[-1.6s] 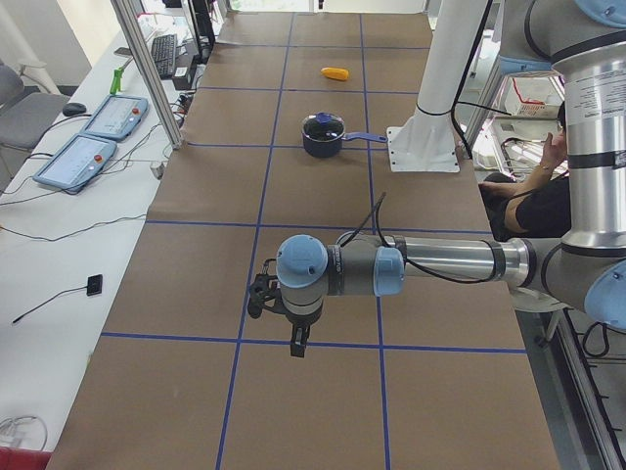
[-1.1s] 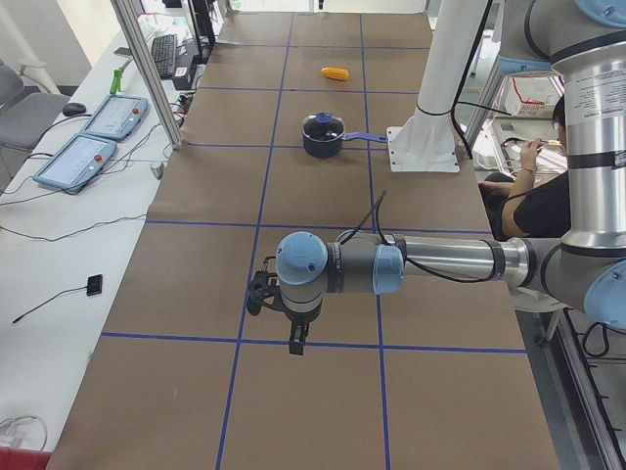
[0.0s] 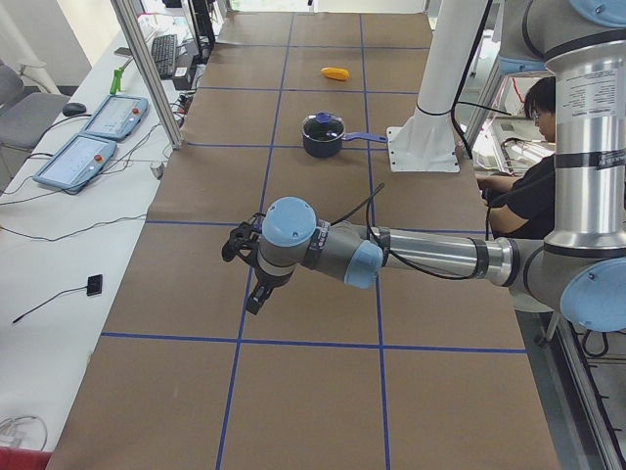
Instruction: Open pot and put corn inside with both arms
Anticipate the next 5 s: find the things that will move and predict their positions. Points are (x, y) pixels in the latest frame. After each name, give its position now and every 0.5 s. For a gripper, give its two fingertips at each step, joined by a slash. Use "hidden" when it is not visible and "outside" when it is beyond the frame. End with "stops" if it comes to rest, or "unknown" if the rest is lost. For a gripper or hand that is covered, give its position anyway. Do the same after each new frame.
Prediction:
robot's left gripper: (257, 307)/(277, 277) (253, 268)/(275, 242) (261, 219)/(277, 195) (281, 174)/(291, 153) (309, 132)/(314, 116) (314, 123)/(317, 108) (320, 123)/(323, 109) (323, 126)/(326, 112) stops
robot's right gripper: (311, 9)/(307, 1) (308, 11)/(304, 4) (306, 24)/(302, 19) (305, 29)/(301, 23) stops

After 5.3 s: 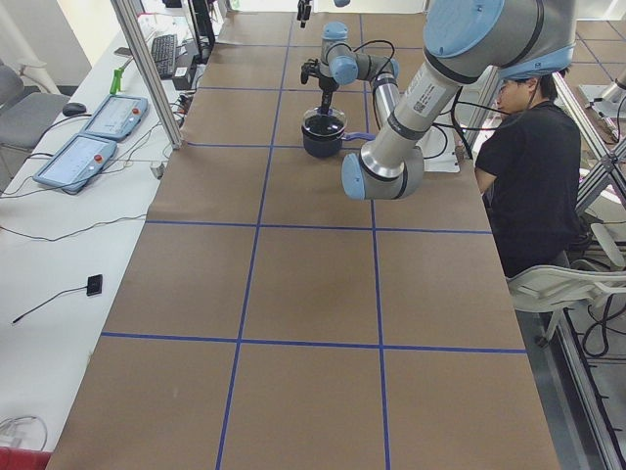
glass lid with blue knob: (324, 119) (315, 147) (306, 175) (302, 204) (302, 234) (302, 258) stops
robot's left gripper: (324, 120)/(327, 110) (321, 121)/(326, 110) (304, 159)/(312, 148) (300, 216)/(313, 204) (297, 250)/(311, 239) (296, 256)/(310, 245) (286, 258)/(305, 240) (267, 274)/(280, 247) (280, 328)/(283, 294) (287, 342)/(290, 306) (287, 341)/(290, 305)
robot's right gripper: (303, 31)/(300, 24) (303, 31)/(300, 24) (304, 31)/(301, 24) (304, 31)/(301, 24) (304, 31)/(301, 24) (304, 31)/(301, 24) (304, 31)/(301, 24) (304, 31)/(301, 25) (304, 32)/(302, 26) (315, 44)/(315, 37) (330, 64)/(331, 55)

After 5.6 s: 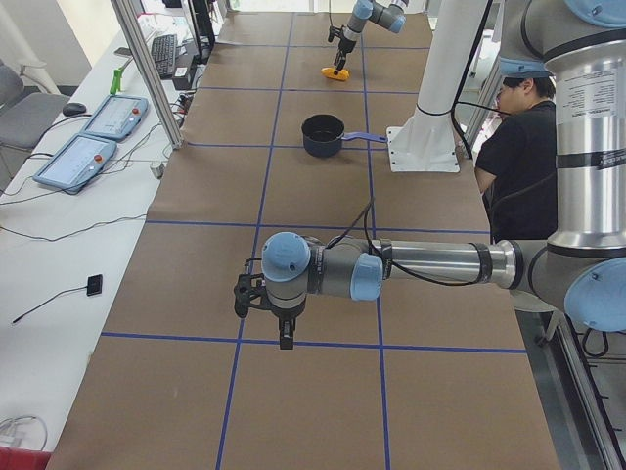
yellow corn cob: (335, 73) (333, 75) (326, 77) (316, 87) (317, 109) (319, 126) (323, 134) stops
robot's left gripper: (288, 341)/(290, 305) (288, 341)/(290, 305) (289, 342)/(291, 307) (296, 347)/(293, 311) (297, 347)/(294, 311) (298, 347)/(294, 312) (298, 347)/(295, 312) (295, 343)/(294, 308) stops
robot's right gripper: (336, 77)/(336, 68) (334, 78)/(334, 75) (327, 80)/(327, 77) (310, 85)/(311, 82) (307, 107)/(308, 103) (316, 124)/(318, 117) (300, 111)/(304, 100) (278, 72)/(280, 60) (281, 42)/(281, 32) (303, 22)/(302, 12) (320, 19)/(320, 10)

